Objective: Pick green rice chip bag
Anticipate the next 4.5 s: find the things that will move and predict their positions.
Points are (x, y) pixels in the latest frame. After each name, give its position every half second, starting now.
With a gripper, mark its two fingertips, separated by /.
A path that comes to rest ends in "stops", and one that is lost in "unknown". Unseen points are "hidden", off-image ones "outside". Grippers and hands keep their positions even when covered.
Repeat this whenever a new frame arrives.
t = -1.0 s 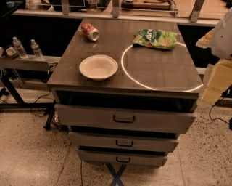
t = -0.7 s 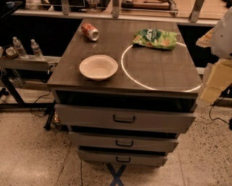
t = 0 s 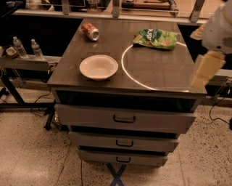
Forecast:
green rice chip bag: (155, 39) (155, 39) (155, 39) (155, 39) (155, 39) (155, 39) (155, 39) (154, 37) (152, 35) (148, 34)
robot gripper: (193, 89)/(191, 36) (182, 71)/(186, 27) (171, 60)/(181, 23) (164, 53)/(177, 22) (162, 52)/(176, 25) (160, 51)/(176, 27) (158, 50)/(173, 30) (159, 46)/(166, 35) (160, 44)/(162, 37) (158, 40)/(160, 35)

